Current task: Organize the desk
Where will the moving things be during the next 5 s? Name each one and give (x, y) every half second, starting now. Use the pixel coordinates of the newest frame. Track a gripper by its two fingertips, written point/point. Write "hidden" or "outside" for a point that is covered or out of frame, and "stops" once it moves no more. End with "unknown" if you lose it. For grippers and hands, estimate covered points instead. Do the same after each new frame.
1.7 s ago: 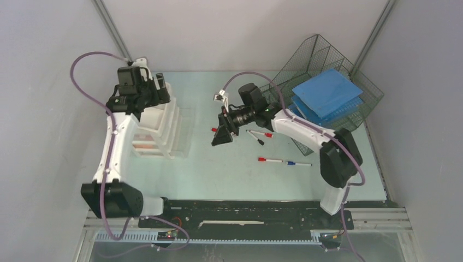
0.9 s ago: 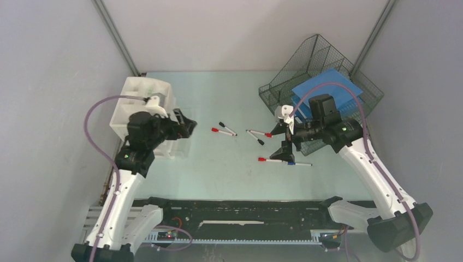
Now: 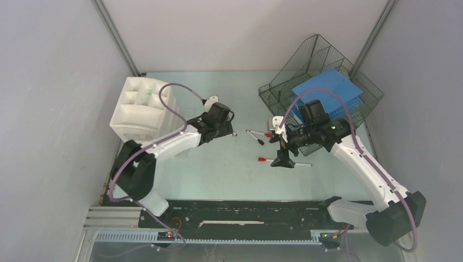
robot's left gripper: (217, 131)/(229, 128) (220, 133)/(231, 131) (221, 134)/(230, 132) (222, 135)/(228, 133) (220, 138)/(221, 138) (213, 143)/(213, 143) (205, 140)/(205, 140) (195, 137)/(195, 137) (187, 137)/(187, 137) (183, 138)/(183, 138) (182, 138)/(182, 138)

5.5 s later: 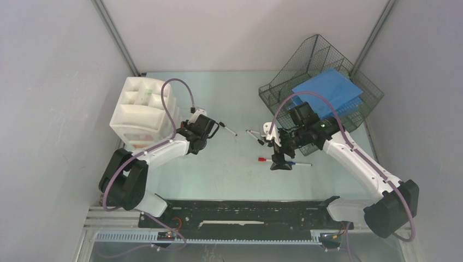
robot's left gripper: (181, 138)/(181, 138) (180, 138)/(180, 138) (180, 138)/(180, 138) (179, 139)/(180, 139) (179, 139)/(181, 140) (186, 136)/(192, 137) (200, 143)/(212, 144) (199, 143)/(216, 144) (201, 145)/(217, 146) (206, 147)/(219, 147) (215, 149)/(225, 150)
robot's right gripper: (271, 168)/(268, 147) (271, 168)/(268, 148) (271, 169)/(268, 148) (270, 169)/(268, 148) (271, 169)/(268, 148) (270, 169)/(268, 148) (269, 171)/(267, 151) (269, 166)/(271, 150) (269, 166)/(271, 157) (271, 160)/(271, 160) (266, 158)/(266, 158)

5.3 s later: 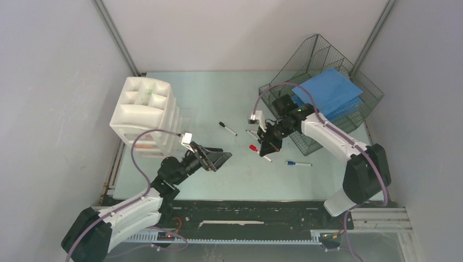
red-capped marker: (260, 153) (258, 152) (258, 154) (257, 155) (244, 153) (232, 151) hidden hidden hidden hidden hidden
robot's left gripper: (223, 150)/(231, 153) (237, 146)/(243, 150) (255, 142)/(257, 143) (259, 143)/(259, 143) (246, 143)/(247, 143) (212, 139)/(213, 139) (184, 139)/(185, 139) (179, 131)/(180, 131) (170, 129)/(185, 127) (175, 132)/(194, 130) (181, 149)/(185, 148)
robot's right gripper: (261, 154)/(261, 154) (258, 152)/(258, 152) (257, 153)/(257, 153) (258, 154)/(258, 152) (261, 155)/(261, 149) (264, 154)/(265, 147) (265, 152)/(266, 145) stops

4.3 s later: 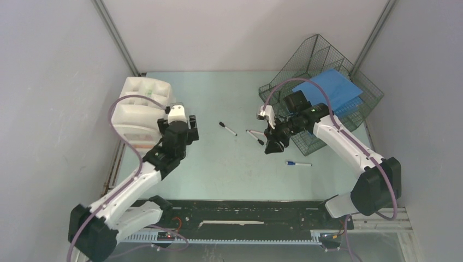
blue-capped marker: (300, 164) (300, 164) (300, 164) (300, 164) (300, 164) (300, 164) (300, 164) (300, 164) (300, 164) (296, 165) (282, 163)
robot's left gripper: (172, 128)/(192, 126) (182, 141)/(190, 140) (177, 147)/(180, 146) (171, 150)/(174, 149) (170, 150)/(173, 149) (180, 141)/(187, 139) (186, 141)/(204, 141) (196, 145)/(211, 146) (199, 146)/(213, 147) (204, 147)/(217, 151) (218, 152)/(228, 159)
robot's right gripper: (265, 152)/(267, 146) (267, 152)/(268, 146) (268, 152)/(268, 146) (267, 153)/(268, 147) (268, 153)/(269, 147) (269, 153)/(269, 146) (279, 159)/(279, 152) (287, 164)/(288, 155) (290, 168)/(290, 159) (290, 164)/(290, 164) (273, 159)/(273, 159)

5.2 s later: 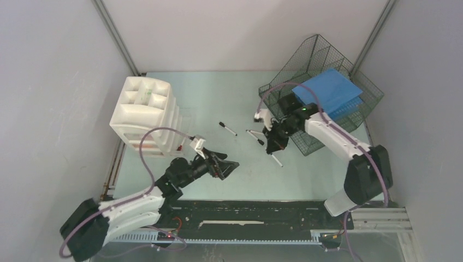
blue-capped marker: (275, 157) (269, 151) (269, 150) (268, 151) (252, 149) (238, 148) hidden hidden hidden hidden (182, 130)
robot's left gripper: (227, 155)/(238, 163) (256, 148)/(267, 156) (270, 151)/(272, 153) (271, 152)/(271, 152) (261, 153)/(261, 153) (238, 150)/(238, 150) (208, 144)/(208, 144) (184, 139)/(184, 139) (177, 134)/(181, 133) (177, 132)/(191, 131) (195, 141)/(212, 142)
robot's right gripper: (269, 150)/(269, 150) (266, 140)/(266, 140) (266, 141)/(266, 141) (266, 142)/(266, 140) (266, 145)/(267, 139) (267, 145)/(268, 139) (267, 144)/(268, 139) (267, 144)/(268, 139) (268, 144)/(269, 139) (268, 144)/(270, 138) (271, 144)/(273, 138)

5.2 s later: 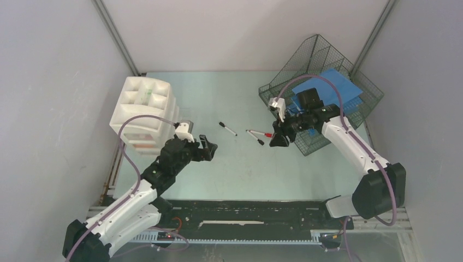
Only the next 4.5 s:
red-capped marker: (261, 133) (261, 133) (261, 133) (261, 133) (261, 133) (260, 131) (259, 130) (257, 138) (255, 141) (255, 142)
robot's left gripper: (200, 144)/(216, 145) (200, 148)/(216, 149) (199, 149)/(216, 151) (198, 152)/(215, 153) (200, 153)/(216, 154) (208, 154)/(221, 156) (217, 151)/(227, 156) (225, 142)/(231, 153) (238, 133)/(243, 141) (249, 133)/(252, 137)
robot's right gripper: (270, 145)/(272, 138) (265, 140)/(268, 133) (262, 136)/(265, 129) (263, 138)/(266, 132) (263, 135)/(264, 134) (264, 136)/(264, 136) (261, 131)/(261, 131) (259, 140)/(259, 140) (256, 144)/(256, 144) (255, 145)/(255, 145)

